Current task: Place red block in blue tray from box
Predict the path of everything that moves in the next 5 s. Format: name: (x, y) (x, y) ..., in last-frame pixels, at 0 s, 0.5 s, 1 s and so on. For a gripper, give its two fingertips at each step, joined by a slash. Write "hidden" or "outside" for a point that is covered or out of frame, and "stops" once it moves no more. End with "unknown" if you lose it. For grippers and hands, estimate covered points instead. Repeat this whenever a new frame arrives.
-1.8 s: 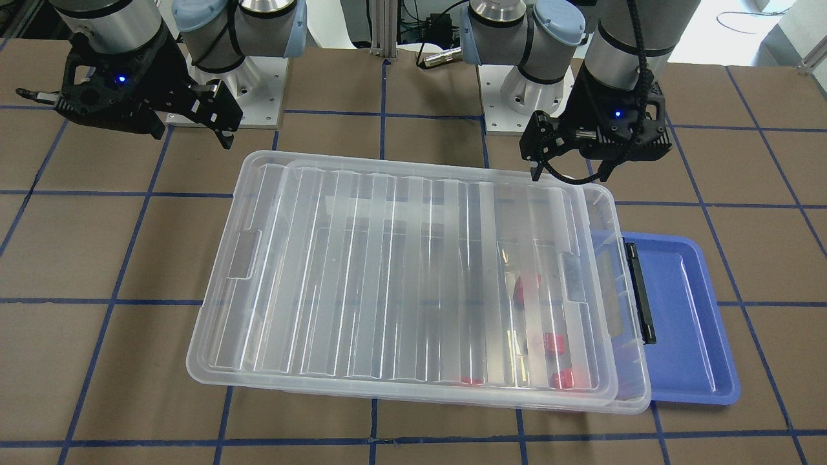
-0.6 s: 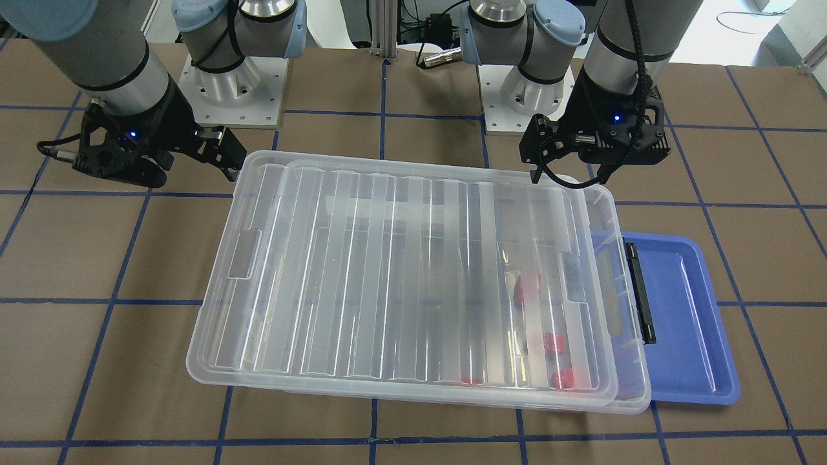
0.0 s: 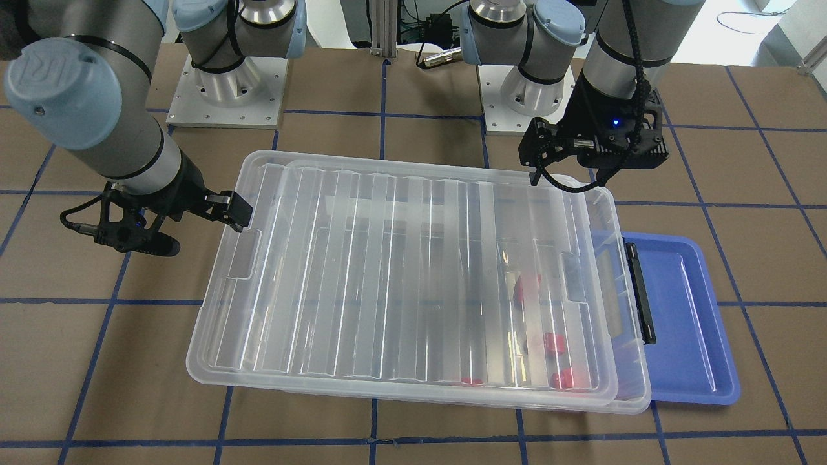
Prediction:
clear plastic box lid: (408, 271) (408, 271) (400, 271) (375, 269) (350, 268) (323, 266) (299, 265) (287, 264) (275, 263) stops
robot's left gripper: (595, 183)/(535, 182) (595, 184)/(534, 183) (595, 183)/(535, 182) (595, 183)/(535, 182) (589, 188)/(529, 188) (582, 202)/(523, 200) (586, 221)/(529, 216) (579, 247)/(525, 242) (566, 263)/(516, 258) (552, 275)/(505, 270) (548, 285)/(502, 278)
robot's right gripper: (239, 226)/(183, 215) (241, 250)/(186, 239) (225, 257)/(171, 245) (204, 258)/(150, 246) (171, 257)/(115, 245) (140, 254)/(82, 244) (118, 252)/(59, 245) (107, 251)/(46, 244) (91, 249)/(30, 241) (84, 249)/(20, 242) (70, 213)/outside

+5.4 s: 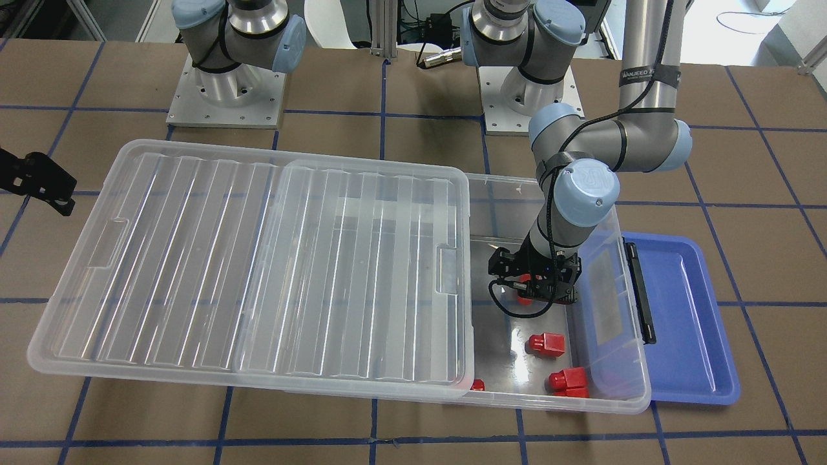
clear plastic box lid: (271, 262) (271, 262) (271, 262) (271, 262) (271, 262) (271, 262) (271, 262) (280, 263) (303, 265) (329, 267) (356, 268)
red block: (526, 287) (526, 287) (529, 283) (547, 276) (607, 263) (670, 259) (679, 280) (680, 298) (667, 311) stops
robot's left gripper: (545, 287)/(500, 281) (542, 291)/(501, 286) (530, 289)/(514, 287) (545, 277)/(526, 275) (599, 259)/(578, 257) (675, 257)/(654, 253) (701, 281)/(682, 277) (679, 307)/(662, 303) (669, 316)/(652, 312) (692, 316)/(653, 309) (707, 287)/(657, 279)
robot's right gripper: (67, 210)/outside (66, 206)/outside (67, 205)/outside (67, 208)/outside (63, 204)/outside (70, 202)/(11, 193) (78, 217)/(20, 207) (97, 225)/(40, 217) (113, 233)/(55, 228) (136, 237)/(77, 233) (166, 241)/(108, 235)

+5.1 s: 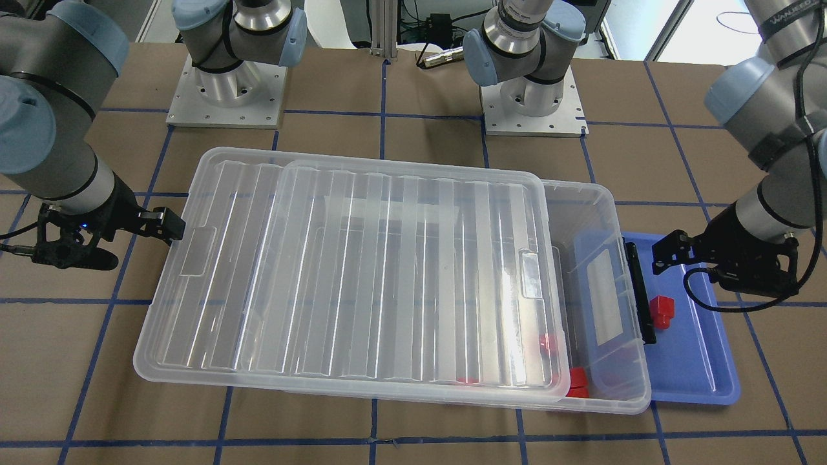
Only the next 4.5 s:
clear plastic box lid: (362, 269) (381, 270) (400, 271) (411, 272) (418, 273) (424, 273) stops
robot's left gripper: (706, 279)/(654, 272) (665, 250)/(608, 246) (601, 227)/(542, 226) (582, 218)/(521, 217) (582, 213)/(521, 212) (594, 200)/(532, 199) stops
robot's right gripper: (172, 241)/(114, 235) (197, 243)/(141, 236) (211, 243)/(156, 236) (221, 243)/(167, 237) (236, 244)/(183, 239) (226, 241)/(170, 236) (196, 223)/(133, 215) (208, 179)/(145, 172) (230, 171)/(168, 166) (234, 171)/(171, 168)

